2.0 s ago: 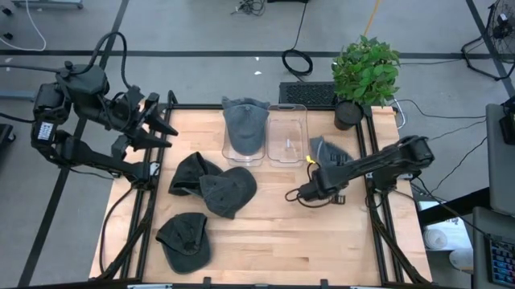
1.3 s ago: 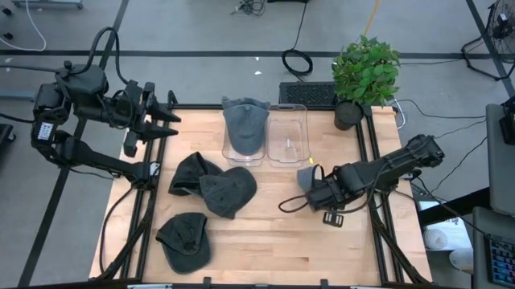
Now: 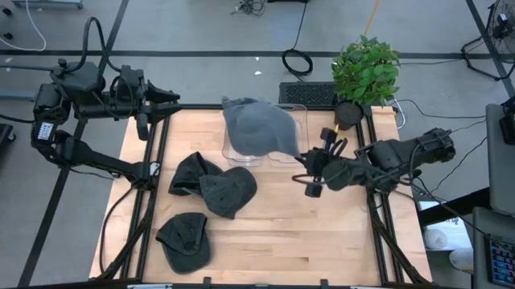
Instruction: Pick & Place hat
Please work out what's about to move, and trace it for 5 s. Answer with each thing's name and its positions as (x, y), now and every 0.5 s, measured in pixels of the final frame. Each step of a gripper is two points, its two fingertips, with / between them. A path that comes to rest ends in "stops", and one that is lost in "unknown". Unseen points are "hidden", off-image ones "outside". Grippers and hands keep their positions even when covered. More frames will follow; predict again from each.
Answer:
blue-gray baseball cap: (262, 129) (253, 99) (248, 77) (245, 69) (244, 61) (248, 60) (248, 66) (240, 77) (226, 96) (223, 126) (224, 140)
robot's left gripper: (181, 97)/(183, 107) (181, 97)/(183, 106) (186, 90)/(187, 98) (212, 103)/(211, 112) (235, 98)/(231, 109) (251, 95)/(248, 107) (249, 105)/(249, 106) (239, 113)/(239, 113) (217, 133)/(217, 133) (208, 154)/(208, 154) (209, 167)/(209, 167)
robot's right gripper: (295, 155)/(295, 155) (276, 133)/(276, 133) (267, 113)/(267, 113) (257, 110)/(257, 110) (259, 108)/(259, 108) (259, 109)/(259, 109) (257, 112)/(257, 111) (246, 142)/(249, 133) (269, 152)/(269, 138) (272, 156)/(268, 141) (266, 156)/(261, 141)

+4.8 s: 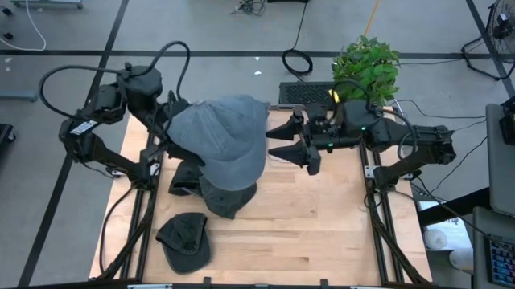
blue-gray baseball cap: (222, 140) (226, 140) (235, 141) (248, 143) (253, 148) (246, 155) (243, 160) (243, 160) (244, 160) stops
robot's left gripper: (206, 164)/(205, 164) (214, 162)/(214, 162) (215, 161)/(215, 161) (212, 155)/(207, 161) (209, 118)/(203, 134) (208, 118)/(197, 140) (210, 127)/(199, 146) (224, 140)/(212, 159) (231, 147)/(222, 161) (229, 160)/(227, 163) (230, 158)/(230, 158)
robot's right gripper: (269, 151)/(265, 136) (262, 165)/(255, 152) (260, 160)/(260, 159) (275, 158)/(275, 158) (283, 165)/(283, 165) (274, 174)/(274, 174) stops

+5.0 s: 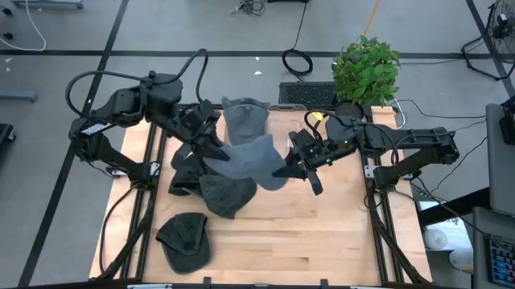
blue-gray baseball cap: (247, 161) (250, 146) (247, 131) (244, 127) (244, 130) (244, 134) (244, 136) stops
robot's left gripper: (230, 158)/(230, 158) (237, 131)/(237, 131) (241, 115)/(241, 115) (243, 115)/(242, 116) (244, 120)/(244, 120) (251, 127)/(250, 127) (254, 129)/(254, 129) (255, 135)/(255, 135) (252, 122)/(251, 125) (247, 108)/(249, 123) (216, 96)/(219, 116)
robot's right gripper: (272, 175)/(272, 173) (291, 174)/(288, 165) (302, 154)/(301, 144) (302, 154)/(300, 145) (302, 154)/(300, 144) (302, 154)/(300, 144) (302, 154)/(300, 143) (302, 153)/(300, 142) (302, 152)/(300, 141) (302, 150)/(300, 139) (300, 139)/(300, 123)

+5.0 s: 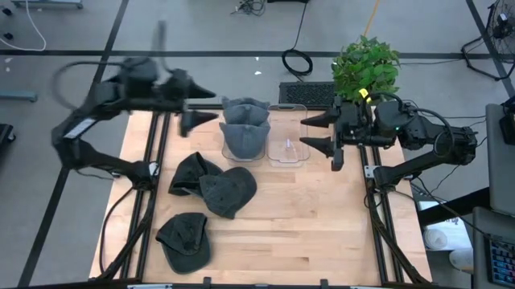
robot's left gripper: (216, 96)/(219, 116) (171, 101)/(167, 119) (159, 120)/(155, 126) (157, 140)/(164, 137) (172, 166)/(185, 163) (192, 190)/(205, 187) (193, 199)/(206, 194) (199, 202)/(211, 196) (212, 197)/(221, 192) (220, 197)/(221, 196) (226, 197)/(227, 196)
robot's right gripper: (300, 139)/(300, 123) (295, 156)/(293, 131) (294, 156)/(292, 130) stops

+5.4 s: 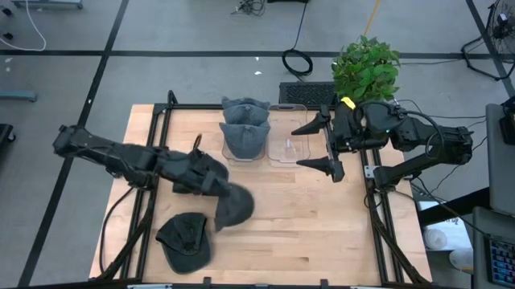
black baseball cap: (232, 204) (227, 182) (222, 161) (226, 156) (241, 150) (254, 155) (252, 170) (251, 178) (256, 183) (259, 185) (257, 190)
robot's left gripper: (229, 195)/(230, 195) (213, 172)/(213, 172) (222, 154)/(222, 154) (228, 146)/(228, 147) (239, 140)/(238, 142) (244, 150)/(243, 151) (238, 166)/(237, 167) (239, 169)/(239, 170) (247, 175)/(246, 176) (247, 176)/(247, 177) (247, 182)/(246, 182)
robot's right gripper: (296, 162)/(292, 135) (296, 161)/(292, 134) (296, 162)/(292, 134) (296, 162)/(291, 134) (296, 162)/(291, 134) (302, 166)/(293, 138) (277, 169)/(268, 141) (258, 175)/(247, 149) (257, 180)/(247, 157) (262, 183)/(251, 165) (260, 177)/(254, 166)

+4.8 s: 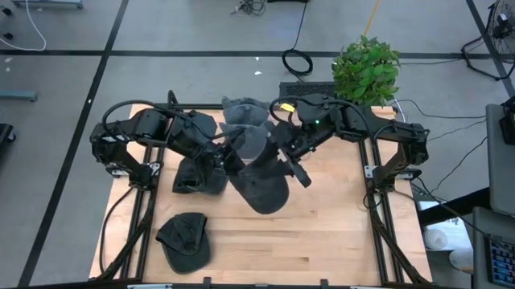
black baseball cap: (259, 184) (256, 192) (258, 191) (265, 186) (267, 188) (269, 175) (269, 151) (280, 125) (287, 107) (285, 112) (283, 115)
robot's left gripper: (249, 175)/(248, 176) (248, 179)/(247, 179) (247, 185)/(246, 185) (250, 176)/(249, 177) (254, 173)/(253, 175) (246, 169)/(241, 182) (237, 169)/(233, 186) (229, 173)/(226, 187) (228, 176)/(225, 190) (228, 177)/(225, 189) (231, 169)/(228, 180)
robot's right gripper: (259, 178)/(253, 167) (263, 182)/(253, 165) (261, 186)/(252, 173) (260, 186)/(252, 172) (256, 181)/(256, 181) (267, 164)/(267, 164) (273, 124)/(273, 124) (277, 98)/(277, 98) (281, 98)/(281, 98) (280, 100)/(280, 100) (283, 103)/(283, 103)

